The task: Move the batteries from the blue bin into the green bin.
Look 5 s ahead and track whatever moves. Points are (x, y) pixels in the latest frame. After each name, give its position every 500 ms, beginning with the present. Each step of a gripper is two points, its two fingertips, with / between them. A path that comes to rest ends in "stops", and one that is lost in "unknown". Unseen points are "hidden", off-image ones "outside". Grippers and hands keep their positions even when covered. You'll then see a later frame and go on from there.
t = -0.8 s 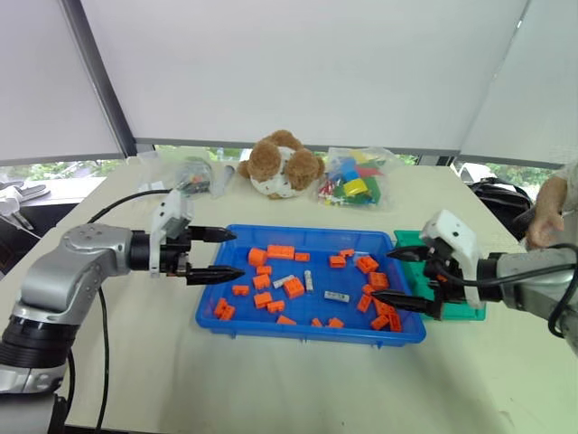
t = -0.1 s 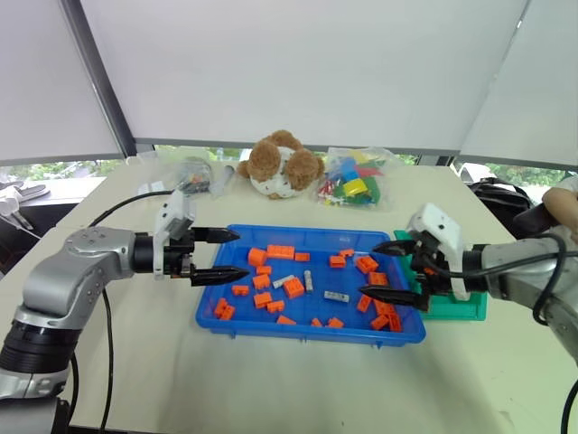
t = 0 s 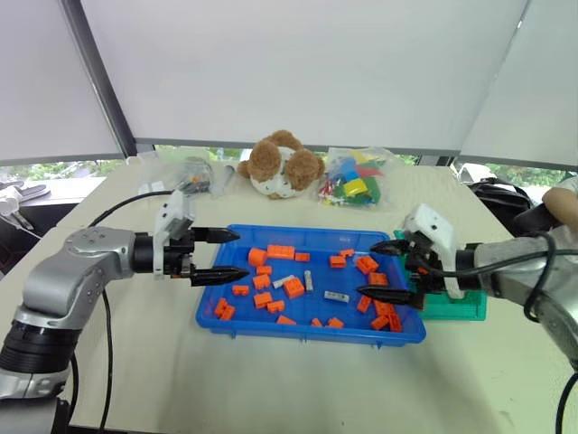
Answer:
silver battery: (284, 281) (284, 281) (284, 281) (308, 251) (333, 221) (383, 229) (435, 277) (435, 292) hidden (435, 292) (435, 292)
silver battery: (336, 297) (336, 297) (336, 297) (336, 297) (336, 297) (336, 297) (336, 297) (336, 297) (336, 297) (351, 260) (406, 248)
silver battery: (308, 280) (308, 280) hidden hidden hidden (321, 279) stops
orange building block: (294, 288) (294, 288) (292, 287) (297, 289) (302, 291) stops
left gripper: (241, 236)/(250, 272) (239, 233)/(249, 268) (240, 229)/(250, 264) (243, 229)/(253, 265) (246, 230)/(256, 266) (251, 231)/(261, 267) (255, 232)/(265, 268) (254, 232)/(264, 268) (253, 232)/(263, 268) (254, 232)/(264, 268) (256, 230)/(267, 265)
right gripper: (369, 249)/(355, 288) (303, 254)/(289, 288) (285, 266)/(275, 297) (309, 241)/(301, 263) (332, 217)/(327, 229) (381, 227)/(378, 233) (421, 250)/(411, 265) (379, 244)/(362, 275) (348, 275)/(337, 300) (350, 255)/(345, 268) (404, 245)/(400, 250)

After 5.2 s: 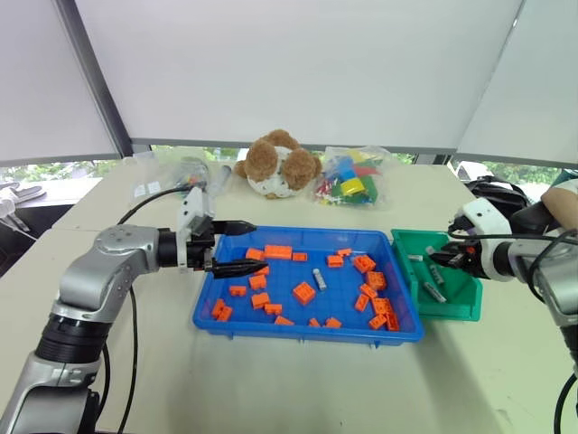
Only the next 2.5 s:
silver battery: (435, 292) hidden hidden hidden hidden (421, 297)
silver battery: (436, 256) hidden hidden (439, 275) stops
silver battery: (321, 279) (321, 279) (321, 279) (321, 279) (319, 278) (415, 239)
right gripper: (433, 252)/(429, 257) (395, 250)/(374, 265) (331, 259)/(312, 268) (329, 270)/(307, 281) (321, 276)/(312, 285) (415, 237)/(407, 246)

